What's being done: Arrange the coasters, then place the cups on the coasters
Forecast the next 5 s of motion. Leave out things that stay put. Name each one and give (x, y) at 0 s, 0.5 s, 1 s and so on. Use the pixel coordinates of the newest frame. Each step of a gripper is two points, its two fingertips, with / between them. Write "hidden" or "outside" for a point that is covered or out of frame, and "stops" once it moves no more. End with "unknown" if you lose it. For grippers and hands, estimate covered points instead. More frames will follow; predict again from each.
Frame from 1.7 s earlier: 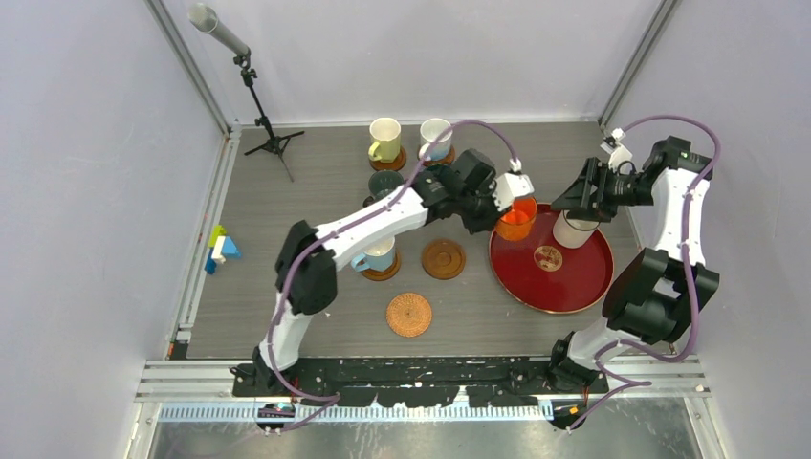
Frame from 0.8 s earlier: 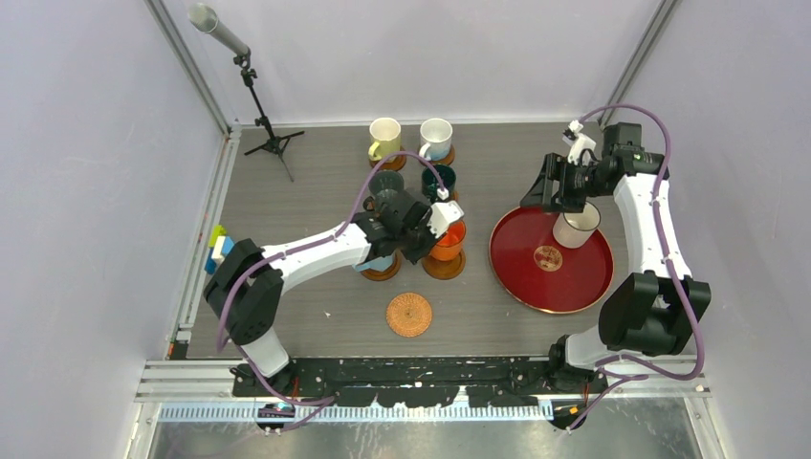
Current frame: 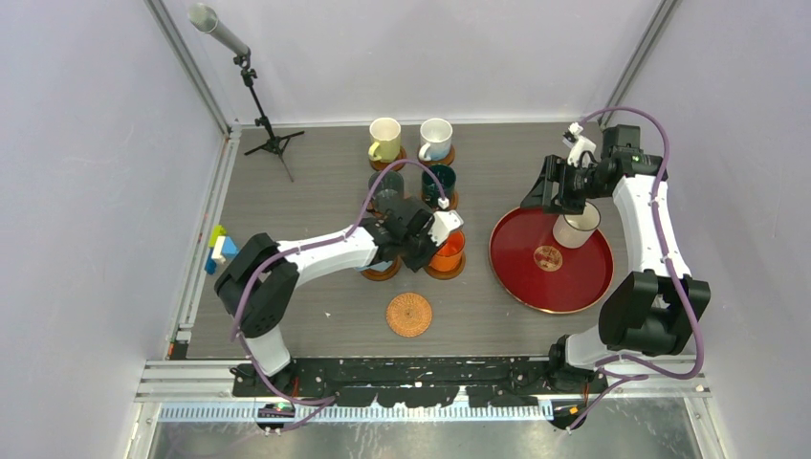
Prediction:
white mug with black rim: (575, 224) (575, 224) (575, 224) (575, 224) (565, 233) (562, 248) stops
robot's left gripper: (425, 258)/(428, 262) (422, 254)/(436, 274) (422, 227)/(442, 260) (419, 227)/(439, 261) (428, 223)/(447, 256) (456, 221)/(473, 253) (504, 235)/(516, 269) (521, 240)/(530, 272) (534, 248)/(538, 273) (542, 253)/(543, 261) (537, 256)/(538, 261)
robot's right gripper: (522, 205)/(542, 210) (525, 206)/(546, 211) (559, 187)/(585, 193) (560, 189)/(584, 197) (531, 207)/(554, 211) (517, 230)/(537, 233) (542, 217)/(561, 225) (580, 204)/(600, 214) (598, 210)/(614, 221) (610, 207)/(627, 216) (607, 206)/(624, 215)

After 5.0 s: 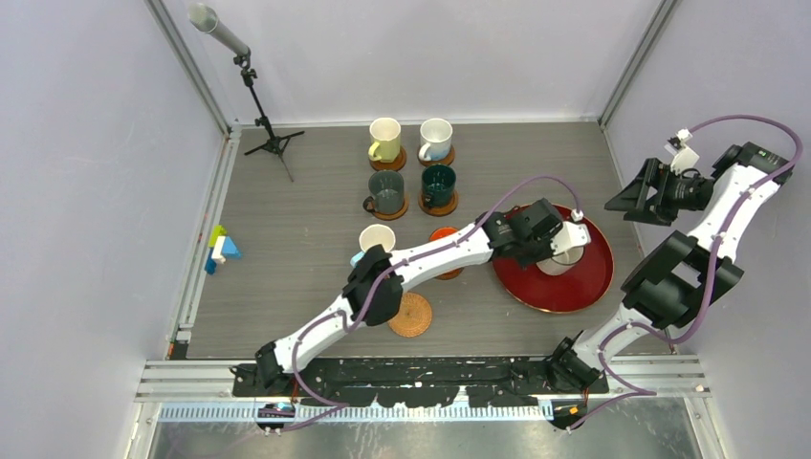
white mug with black rim: (560, 251) (500, 269) (440, 286) (399, 300) (404, 302) stops
robot's left gripper: (536, 255)/(538, 260) (507, 224)/(509, 229) (406, 262)/(408, 267) (374, 304)/(377, 308) (386, 306)/(388, 310) (387, 311)/(390, 315) (387, 305)/(394, 322) (378, 279)/(384, 296) (378, 286)/(382, 297) (383, 294)/(388, 312) (372, 259)/(383, 285)
robot's right gripper: (606, 206)/(622, 215) (568, 191)/(589, 201) (532, 185)/(557, 193) (533, 189)/(559, 197) (535, 190)/(563, 199) (535, 191)/(563, 199) (535, 191)/(563, 200) (535, 192)/(562, 201) (535, 194)/(563, 201) (535, 197)/(563, 203) (541, 219)/(570, 220)

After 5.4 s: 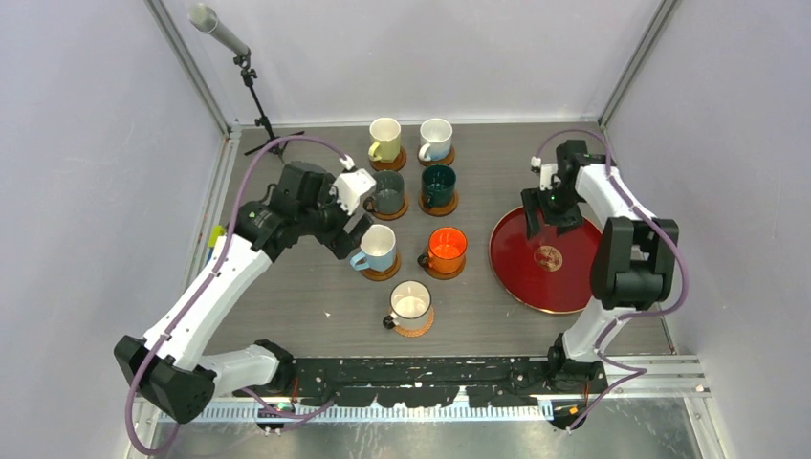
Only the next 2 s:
round red tray: (551, 257) (551, 257) (547, 238) (543, 219) (540, 205)
robot's left gripper: (336, 215)/(360, 242) (314, 206)/(343, 225) (307, 207)/(335, 217) (283, 187)/(315, 193) (267, 219)/(300, 223)
robot's right gripper: (529, 238)/(556, 234) (519, 217)/(544, 213) (517, 168)/(542, 163) (520, 151)/(551, 146) (518, 196)/(549, 192)

